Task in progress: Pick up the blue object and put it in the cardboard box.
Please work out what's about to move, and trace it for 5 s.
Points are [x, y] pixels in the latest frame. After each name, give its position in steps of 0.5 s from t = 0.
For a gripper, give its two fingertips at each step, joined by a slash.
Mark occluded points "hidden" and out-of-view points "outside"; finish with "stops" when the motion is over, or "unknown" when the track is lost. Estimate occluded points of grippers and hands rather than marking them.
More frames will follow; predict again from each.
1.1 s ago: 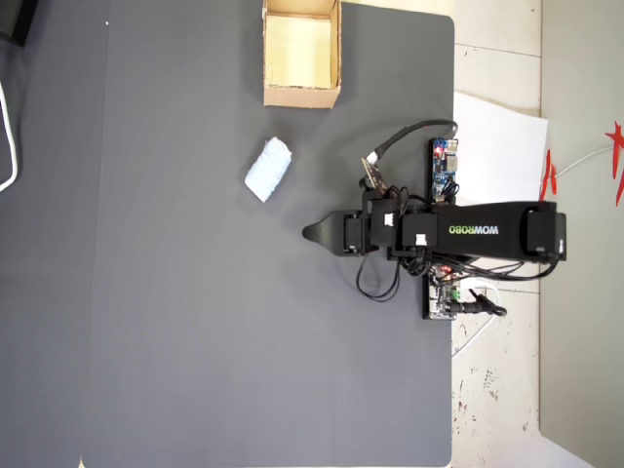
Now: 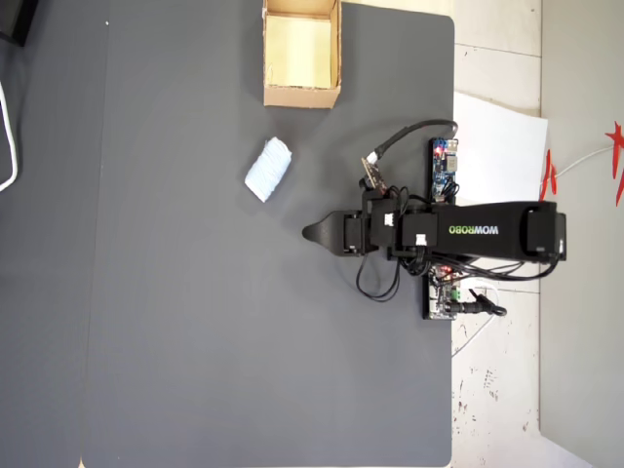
light blue spool of twine: [268, 170] [268, 170] [268, 170] [268, 170] [268, 170] [268, 170] [268, 170] [266, 166] [262, 155] [257, 145] [293, 26]
black robot gripper: [302, 233]/[308, 235] [302, 233]/[308, 235] [302, 233]/[308, 235] [302, 233]/[308, 235] [302, 229]/[310, 235] [298, 215]/[314, 233] [276, 185]/[292, 209] [259, 150]/[274, 178] [254, 140]/[270, 169] [250, 130]/[265, 159] [293, 5]/[297, 48]

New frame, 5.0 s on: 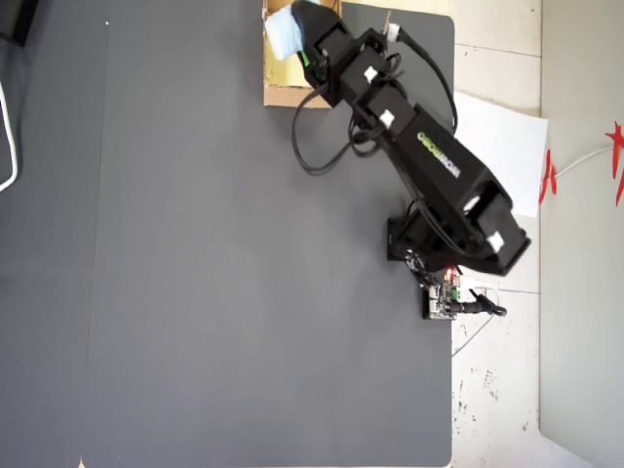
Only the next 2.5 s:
light blue spool of twine: [293, 26] [300, 47] [303, 54] stops
black robot gripper: [293, 5]/[297, 48] [299, 19]/[303, 67] [288, 60]/[293, 97] [284, 173]/[294, 191] [299, 218]/[311, 229] [303, 222]/[310, 229]

